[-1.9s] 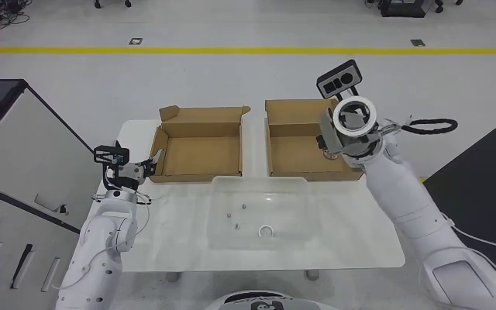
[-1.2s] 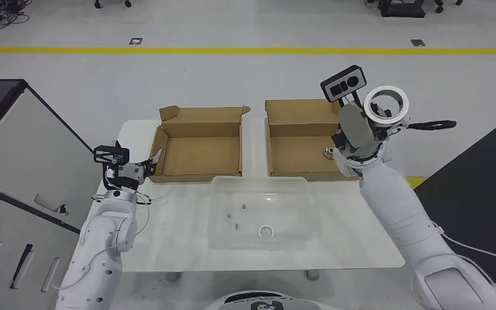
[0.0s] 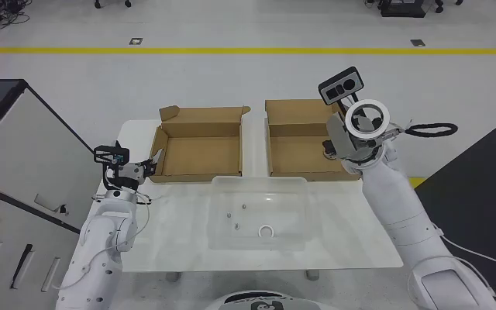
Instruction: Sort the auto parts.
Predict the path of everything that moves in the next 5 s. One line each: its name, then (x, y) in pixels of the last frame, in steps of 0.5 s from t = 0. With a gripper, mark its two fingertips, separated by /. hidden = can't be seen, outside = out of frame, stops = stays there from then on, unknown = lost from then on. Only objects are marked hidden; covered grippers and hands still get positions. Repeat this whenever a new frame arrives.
white ring: (367, 119) (367, 119) (337, 98) (325, 99) (314, 104) (313, 125) (313, 142) (315, 149) (315, 153) stops
robot's right gripper: (342, 130)/(341, 131) (342, 130)/(341, 131) (320, 106)/(319, 106) (324, 94)/(325, 94) (318, 104)/(318, 104) (319, 124)/(319, 124) (318, 143)/(319, 143) (322, 149)/(322, 149) (321, 153)/(321, 153) (311, 155)/(328, 149) (301, 134)/(336, 123)

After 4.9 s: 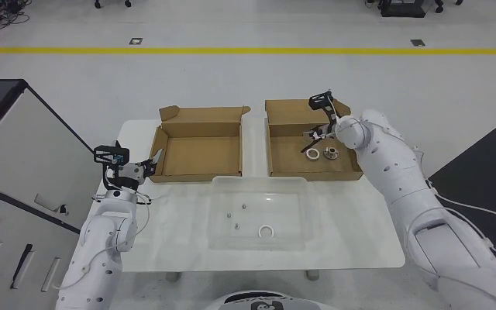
white ring: (266, 232) (266, 232) (266, 232) (266, 232) (266, 232) (266, 232) (266, 232) (266, 232) (266, 232) (264, 230) (264, 221)
robot's right gripper: (302, 137)/(336, 126) (292, 156)/(324, 133) (281, 195)/(307, 161) (274, 215)/(296, 177) (274, 215)/(296, 177) (269, 230)/(285, 186) (266, 224)/(276, 197) (268, 229)/(276, 208) (267, 231)/(273, 213) (268, 230)/(272, 220) (265, 214)/(265, 213)

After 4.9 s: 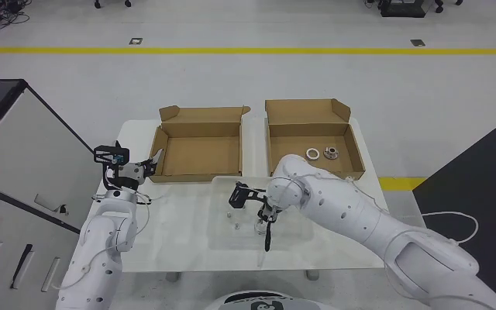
white ring: (261, 227) (272, 205) (282, 183) (289, 177) (307, 160) (348, 141) (354, 135) (360, 129) stops
robot's right gripper: (266, 220)/(266, 220) (271, 193)/(272, 193) (279, 178)/(279, 178) (281, 176)/(281, 176) (301, 154)/(301, 154) (331, 150)/(331, 150) (336, 170)/(335, 170) (345, 141)/(344, 141) (311, 145)/(311, 146) (339, 141)/(338, 141) (331, 139)/(330, 139)

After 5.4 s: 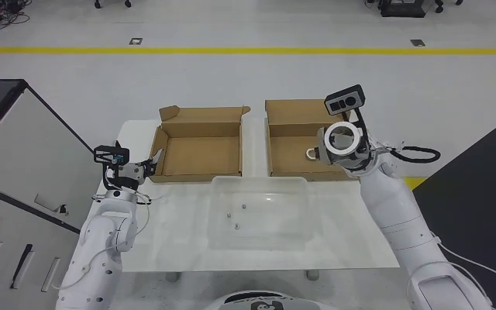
white ring: (342, 139) (359, 134) (347, 121) (332, 110) (304, 110) (292, 123) (291, 137) (293, 145) (294, 148) (293, 149) (292, 151)
robot's right gripper: (321, 144)/(320, 144) (337, 141)/(336, 141) (336, 138)/(335, 139) (323, 112)/(323, 112) (305, 107)/(305, 107) (298, 124)/(299, 124) (299, 135)/(299, 135) (300, 145)/(300, 144) (300, 148)/(300, 147) (297, 148)/(298, 148) (287, 147)/(302, 140)

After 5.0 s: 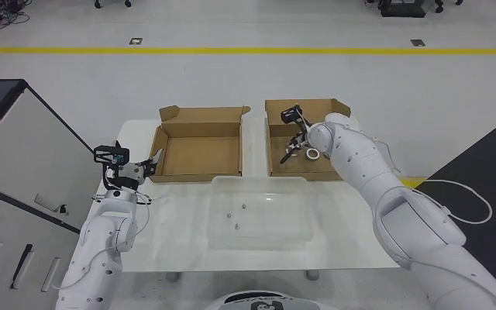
robot's left gripper: (113, 144)/(164, 151) (113, 144)/(164, 151) (113, 144)/(164, 151) (113, 144)/(164, 151) (113, 144)/(164, 151) (154, 132)/(201, 159) (197, 150)/(227, 194) (218, 164)/(240, 210) (219, 169)/(239, 214) (219, 169)/(239, 213) (226, 174)/(239, 220)
robot's right gripper: (287, 147)/(302, 140) (274, 129)/(304, 120) (292, 140)/(308, 133) (338, 142)/(332, 142) stops

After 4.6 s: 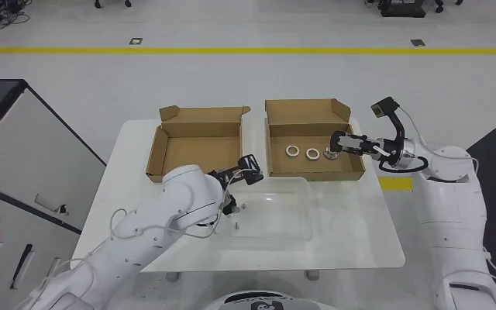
robot's left gripper: (218, 169)/(238, 214) (228, 176)/(239, 222) (231, 188)/(238, 234) (234, 199)/(238, 233) (237, 208)/(239, 231) (235, 211)/(238, 234) (234, 212)/(237, 236) (234, 213)/(237, 235) (235, 223)/(236, 224) (247, 212)/(247, 213) (250, 201)/(250, 202)

